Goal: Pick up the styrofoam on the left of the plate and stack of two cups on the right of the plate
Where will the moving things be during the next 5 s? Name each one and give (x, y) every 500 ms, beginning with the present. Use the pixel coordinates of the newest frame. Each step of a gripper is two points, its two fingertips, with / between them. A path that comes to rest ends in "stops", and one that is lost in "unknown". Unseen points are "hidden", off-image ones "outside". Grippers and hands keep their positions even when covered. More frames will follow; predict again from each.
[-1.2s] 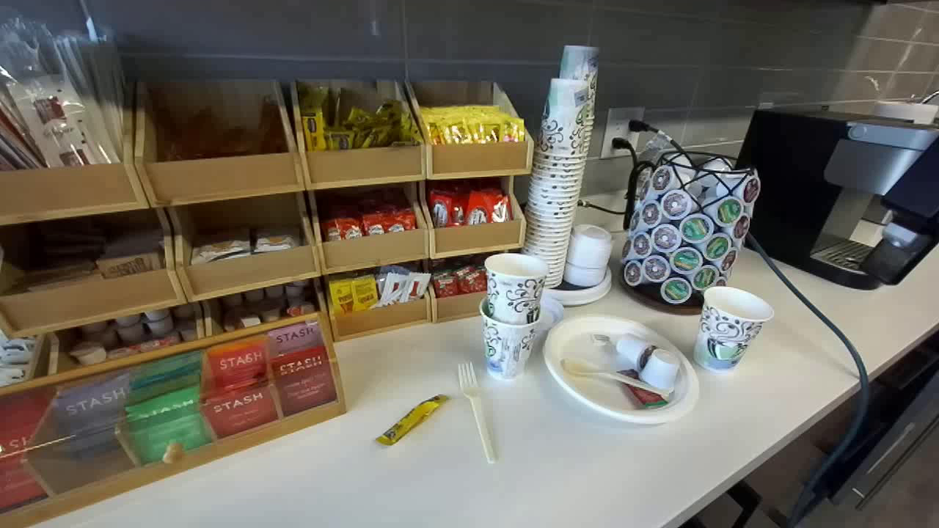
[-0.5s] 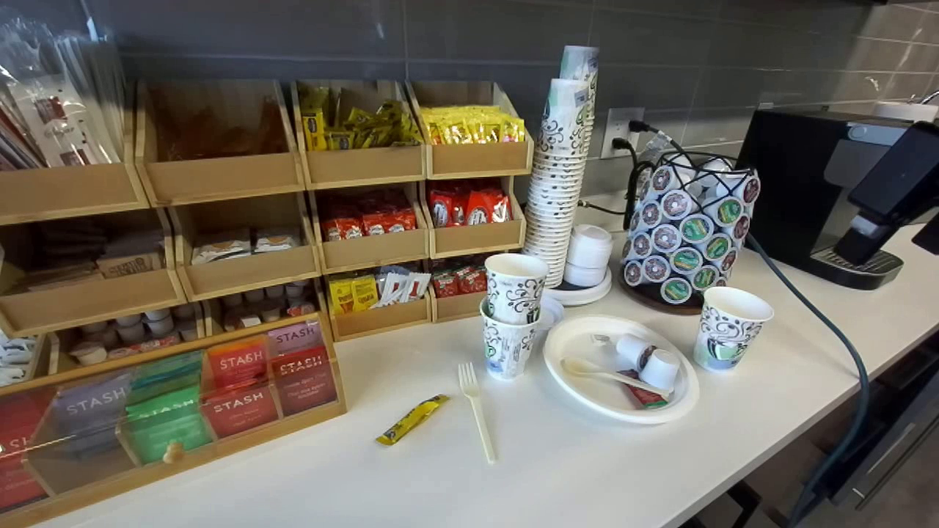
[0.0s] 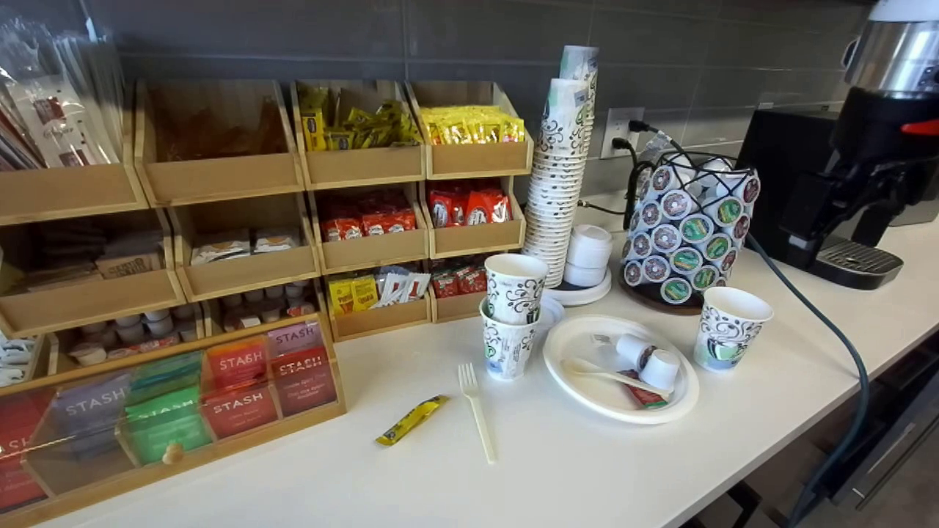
patterned white disposable cup: (729, 327) (729, 327) (729, 327) (729, 327) (729, 327) (729, 327) (732, 330) (747, 288) (764, 241) (760, 216) (651, 173)
gripper: (860, 246)/(800, 266) (843, 243)/(790, 265) (805, 245)/(764, 267) (781, 269)/(740, 289) (749, 301)/(701, 314) (735, 312)/(702, 318) (717, 313)/(714, 313) (742, 265)/(740, 265) (776, 215)/(774, 216) (780, 189)/(779, 190) (677, 142)/(675, 143)

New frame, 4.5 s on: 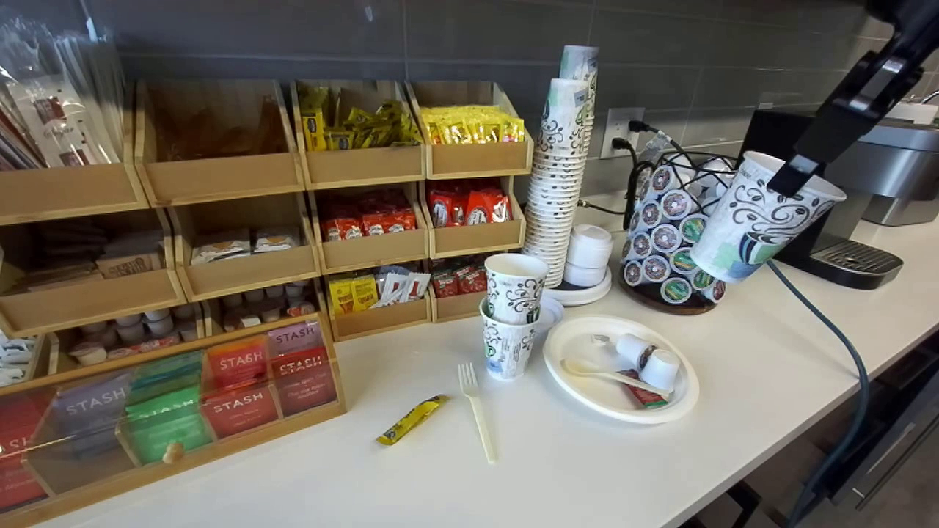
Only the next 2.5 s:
patterned white disposable cup: (760, 216) (643, 170) (593, 192) (547, 218) (533, 250) (520, 282)
gripper: (780, 190)/(779, 191) (666, 140)/(664, 141) (572, 172)/(571, 173) (554, 199)/(553, 201) (546, 211)/(542, 218) (560, 189)/(542, 216)

